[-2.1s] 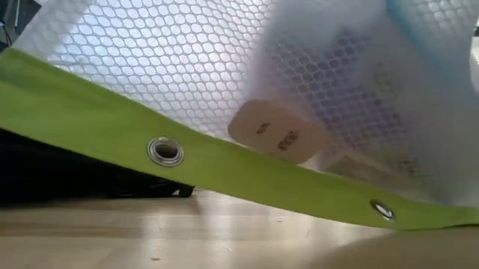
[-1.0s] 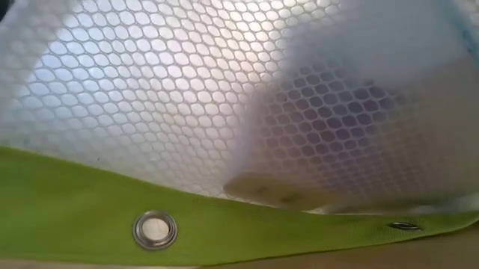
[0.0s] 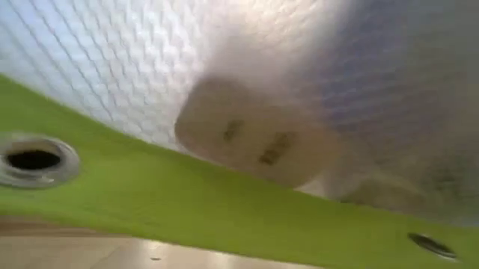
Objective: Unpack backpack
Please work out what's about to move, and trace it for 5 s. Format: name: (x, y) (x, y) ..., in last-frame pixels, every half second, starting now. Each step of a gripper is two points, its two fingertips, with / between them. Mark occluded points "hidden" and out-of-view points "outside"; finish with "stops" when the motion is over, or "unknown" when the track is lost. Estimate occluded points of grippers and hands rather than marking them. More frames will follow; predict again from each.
mesh pouch with green trim: (243, 123) (292, 71) (273, 94) (254, 117) (242, 132) (239, 134) (239, 134) (245, 123) (241, 132) stops

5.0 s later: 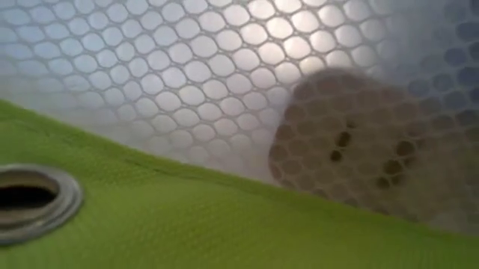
mesh pouch with green trim: (239, 134) (239, 134) (239, 134) (239, 134) (239, 134) (239, 134) (239, 134) (255, 111) (260, 96) (258, 85) (258, 72)

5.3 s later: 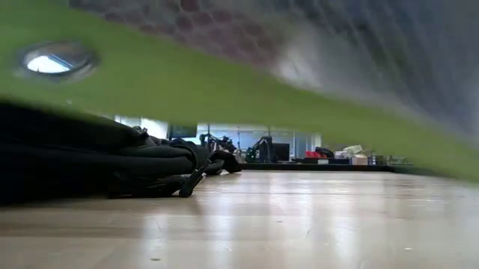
mesh pouch with green trim: (258, 64) (288, 99) (344, 126) (356, 153) (359, 170) (359, 170) (359, 170) (359, 170) (396, 164) (421, 157) (418, 168)
black backpack: (82, 153) (82, 153) (82, 153) (82, 153) (82, 153) (85, 150) (95, 136) (106, 122) (149, 110) (177, 114) (169, 116)
left gripper: outside outside (285, 13)/(291, 10) (307, 55)/(316, 50) outside outside outside (112, 26)/(121, 26) outside outside (172, 11)/(182, 9)
right gripper: outside outside (415, 33)/(425, 34) (441, 38)/(455, 40) outside outside outside outside outside outside (398, 120)/(469, 128)

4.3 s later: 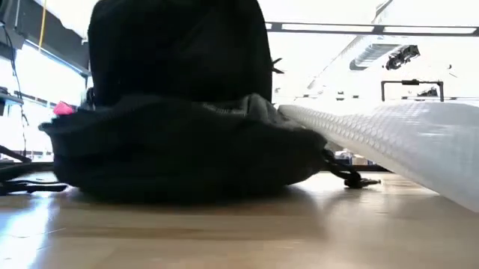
mesh pouch with green trim: (423, 153) (419, 163) (415, 176) (419, 166) (400, 93) (376, 93) (344, 105) hidden (427, 131) stops
black backpack: (182, 112) (171, 116) (166, 116) (166, 116) (204, 121) (224, 120) (223, 124) (225, 131) (213, 131) (213, 133) (217, 138)
right gripper: outside (402, 103)/(478, 97) (393, 145)/(453, 174) (406, 140)/(415, 142) outside outside (262, 58)/(268, 63) outside outside (379, 64)/(421, 69) (329, 67)/(352, 71)

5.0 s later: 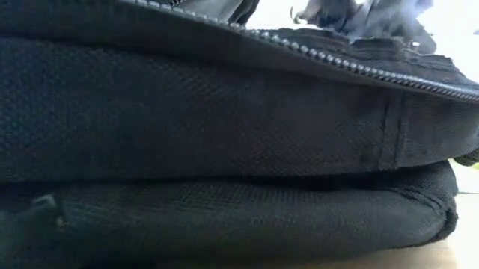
mesh pouch with green trim: (423, 131) hidden hidden (428, 69) (363, 78) (296, 97) (292, 93) (307, 116) (308, 85) (271, 66) (262, 64)
black backpack: (217, 138) (210, 123) (214, 121) (210, 121) (172, 127) (161, 123) (165, 131) (176, 127) (206, 144) (219, 153) (225, 150)
right gripper: (329, 67)/(352, 71) (326, 71)/(337, 75) outside outside (314, 41)/(322, 45) (198, 56)/(206, 61) (168, 49)/(176, 54) (191, 81)/(198, 85) (269, 78)/(283, 82) outside outside

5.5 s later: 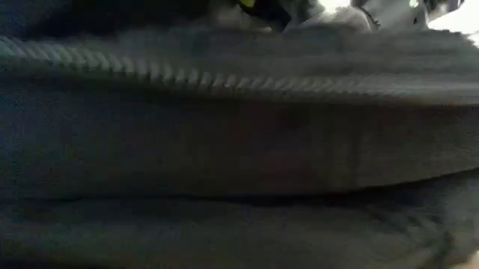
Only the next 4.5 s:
mesh pouch with green trim: hidden hidden hidden hidden (217, 123) (183, 123) (206, 112) hidden hidden (251, 123)
black backpack: (236, 142) (239, 134) (239, 134) (239, 134) (187, 142) (153, 127) (146, 116) (174, 110) (177, 106) (193, 116)
right gripper: (277, 75)/(296, 78) outside outside outside (318, 142)/(348, 149) (316, 90)/(323, 91) (324, 52)/(331, 54) outside outside (362, 25)/(369, 28)

